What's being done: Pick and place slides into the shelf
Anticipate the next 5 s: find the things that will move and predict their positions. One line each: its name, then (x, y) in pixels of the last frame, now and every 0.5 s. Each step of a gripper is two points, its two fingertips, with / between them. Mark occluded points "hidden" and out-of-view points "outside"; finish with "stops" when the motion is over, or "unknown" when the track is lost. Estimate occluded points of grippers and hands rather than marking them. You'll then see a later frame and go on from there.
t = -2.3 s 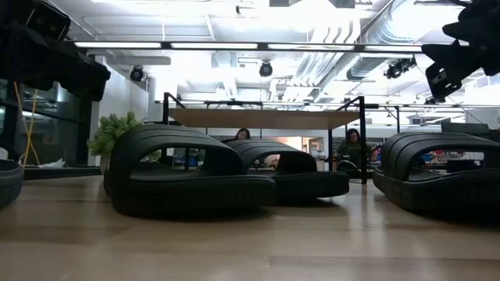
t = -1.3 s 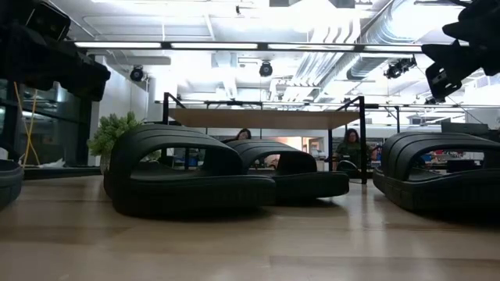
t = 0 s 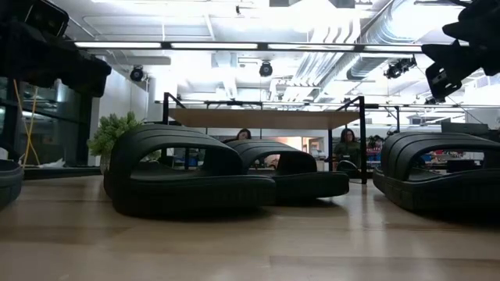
robot's left gripper: (108, 71)/(86, 63) (109, 66)/(86, 57) (117, 36)/(97, 21) (123, 2)/outside outside outside outside outside outside outside outside
robot's right gripper: (442, 32)/(423, 49) (442, 32)/(423, 49) (439, 17)/(420, 35) (421, 23)/(407, 38) outside outside outside outside outside outside outside

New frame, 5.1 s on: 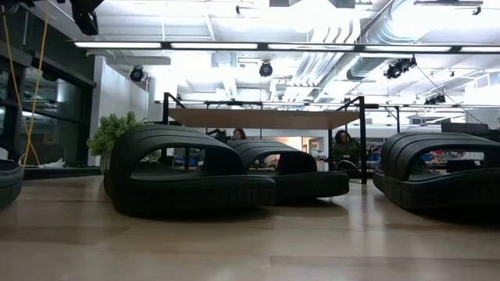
black slide sandal: (189, 173) (189, 173) (189, 173) (189, 173) (189, 173) (189, 173) (189, 173) (189, 173) (186, 172) (183, 171) (180, 167)
robot's right gripper: outside outside (254, 39)/(255, 31) (250, 63)/(252, 52) (240, 74)/(240, 62) (206, 130)/(209, 108) (205, 137)/(208, 116) (208, 154)/(210, 132) (200, 161)/(205, 140) (200, 160)/(206, 142) (200, 155)/(203, 150)

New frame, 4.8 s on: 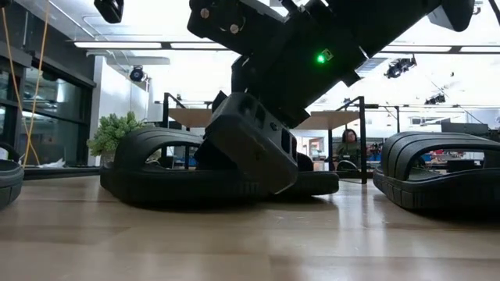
black slide sandal: (183, 170) (176, 162) (169, 154) (175, 123) (184, 85) hidden hidden hidden hidden hidden hidden
robot's right gripper: (199, 158)/(206, 144) (200, 155)/(200, 155) (186, 134)/(186, 134) (191, 104)/(191, 104) (209, 58)/(209, 58) (223, 1)/(223, 1) outside outside outside outside outside

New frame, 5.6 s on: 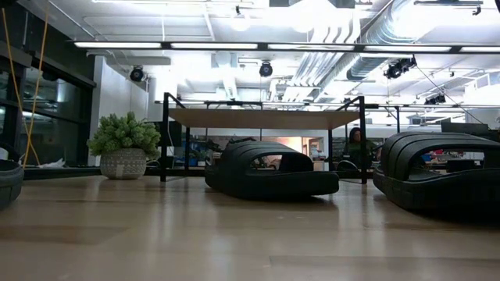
black slide sandal: hidden hidden hidden hidden hidden (178, 9) (176, 17) (187, 26) (202, 37) (206, 37) (206, 34)
robot's left gripper: outside outside outside outside outside outside (155, 2)/outside (171, 6)/(168, 4) (198, 34)/(196, 34) (200, 31)/(198, 32) (199, 19)/(197, 20)

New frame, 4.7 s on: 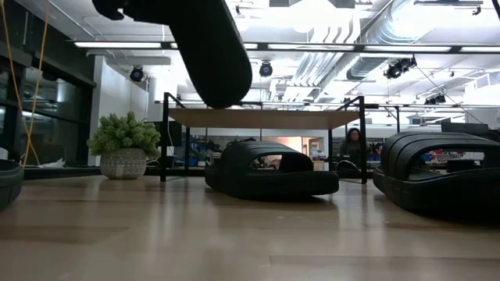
black slide sandal: (205, 34) (206, 33) (206, 33) (207, 33) (217, 29) (233, 22) (246, 21) (272, 15) (302, 19) (313, 39) (314, 56)
robot's left gripper: (199, 22)/(197, 24) (199, 19)/(197, 20) (199, 18)/(197, 19) (199, 19)/(196, 19) (193, 8)/(190, 2) outside outside (169, 2)/outside (169, 2)/outside outside outside
robot's right gripper: outside outside outside outside outside outside outside outside outside (315, 6)/(315, 5) (317, 23)/(316, 21)

